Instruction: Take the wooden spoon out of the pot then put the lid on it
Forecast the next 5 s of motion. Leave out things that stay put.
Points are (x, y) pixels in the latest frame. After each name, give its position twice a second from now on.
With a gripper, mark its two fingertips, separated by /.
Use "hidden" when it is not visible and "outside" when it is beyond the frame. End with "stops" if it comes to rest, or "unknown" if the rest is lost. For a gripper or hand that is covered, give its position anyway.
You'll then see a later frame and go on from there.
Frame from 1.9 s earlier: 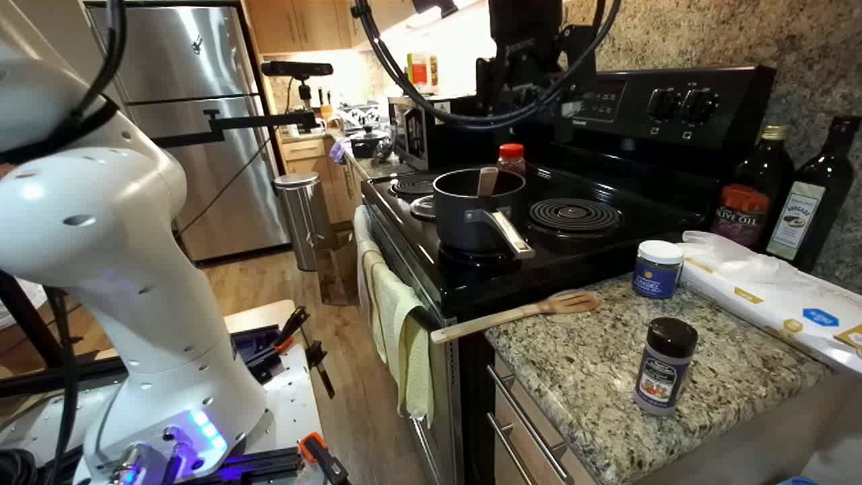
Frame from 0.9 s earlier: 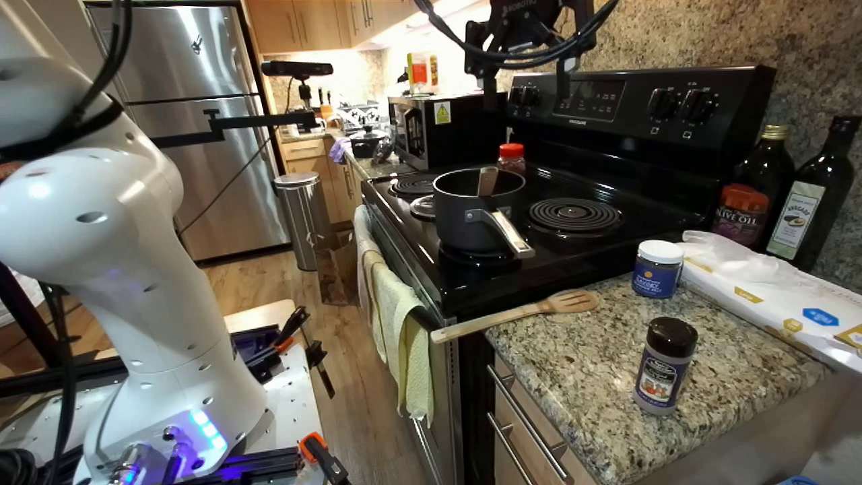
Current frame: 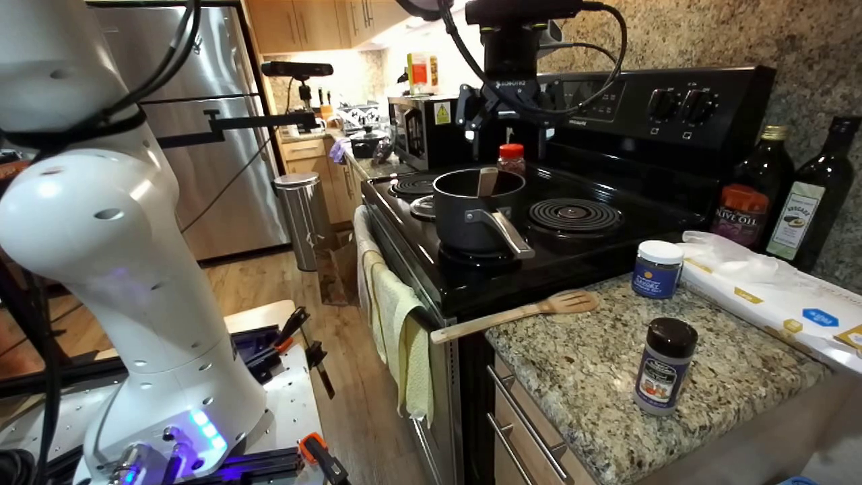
wooden spoon: (482, 199) (482, 199) (482, 199) (482, 199) (482, 199) (488, 198) (493, 197) (493, 197) (499, 197) (515, 184) (525, 155)
gripper: (540, 157)/(480, 159) (529, 197)/(468, 195) (535, 206)/(476, 208) (535, 198)/(488, 202) (526, 201)/(503, 203) (540, 193)/(490, 199) (544, 171)/(484, 181) (542, 170)/(496, 180) (531, 177)/(512, 181) (544, 165)/(523, 170) (549, 131)/(527, 138)

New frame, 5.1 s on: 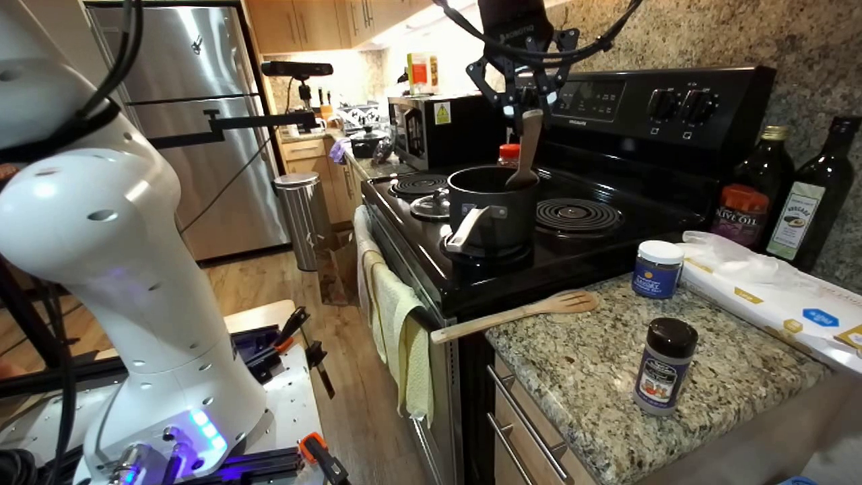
wooden spoon: (527, 151) (546, 122) (525, 108) (499, 115) (490, 125) (494, 122) (498, 119) (494, 125) (514, 117) (516, 128) (512, 140)
gripper: (548, 128)/(525, 135) (559, 100)/(537, 108) (540, 101)/(521, 106) (517, 113)/(501, 116) (521, 117)/(507, 120) (533, 111)/(520, 116) (552, 113)/(543, 116) (553, 124)/(544, 124) (576, 112)/(567, 113) (575, 125)/(567, 127) (570, 139)/(562, 140)

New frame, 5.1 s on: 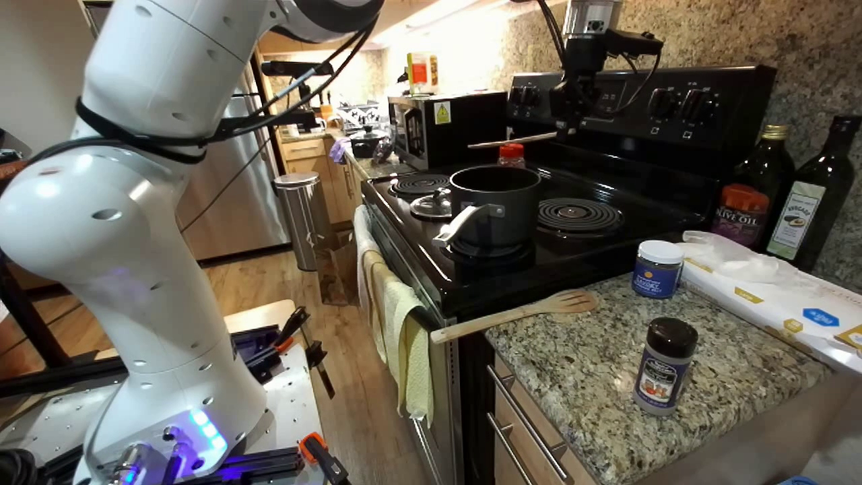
gripper: (569, 141)/(561, 142) (562, 144)/(554, 145) (562, 144)/(546, 146) (579, 129)/(552, 132) (607, 75)/(569, 81) (611, 75)/(569, 84) (631, 72)/(582, 89) (609, 62)/(556, 80) (570, 54)/(520, 74) (556, 70)/(506, 84) (501, 111)/(454, 118)

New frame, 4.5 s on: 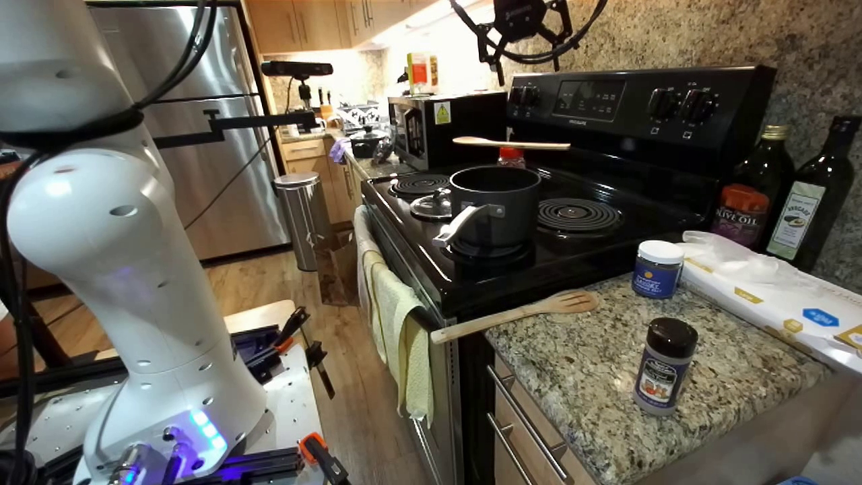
gripper: (554, 73)/(504, 86) (497, 113)/(450, 120) (474, 130)/(423, 134) (480, 147)/(429, 149) (481, 180)/(429, 177) (471, 207)/(421, 200) (481, 208)/(431, 205) (484, 211)/(445, 210) (479, 213)/(460, 212) (481, 213)/(463, 213) (485, 217)/(467, 217)

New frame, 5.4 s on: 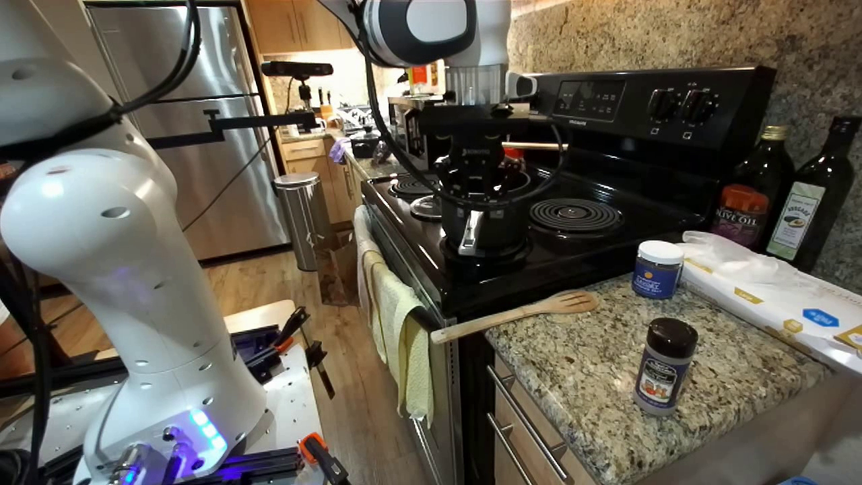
gripper: (486, 220)/(469, 219) (486, 220)/(469, 219) (492, 222)/(474, 222) (492, 224)/(474, 223) (504, 213)/(466, 213) (502, 153)/(449, 161) (442, 126)/(397, 137) (441, 127)/(397, 138) (431, 139)/(392, 148) (432, 148)/(397, 156) (434, 152)/(403, 162)

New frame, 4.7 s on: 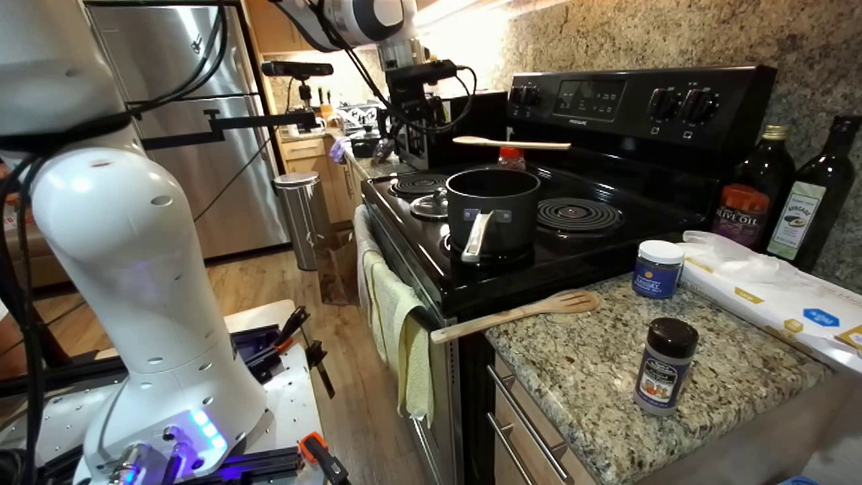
wooden spoon: (509, 143) (510, 142) (510, 142) (511, 142) (512, 143) (513, 144) (512, 144) (512, 144) (512, 144) (511, 143) (516, 182)
glass pot lid: (442, 206) (442, 206) (442, 206) (442, 206) (442, 206) (439, 206) (434, 205) (429, 204) (422, 202) (415, 193) (407, 186)
gripper: (433, 145)/(399, 155) (435, 157)/(406, 168) (445, 170)/(419, 180) (453, 183)/(426, 191) (450, 187)/(427, 194) (443, 192)/(432, 195) (439, 193)/(434, 194) (431, 190)/(426, 192) (420, 189)/(415, 191) (415, 182)/(409, 183) (407, 170)/(399, 172)

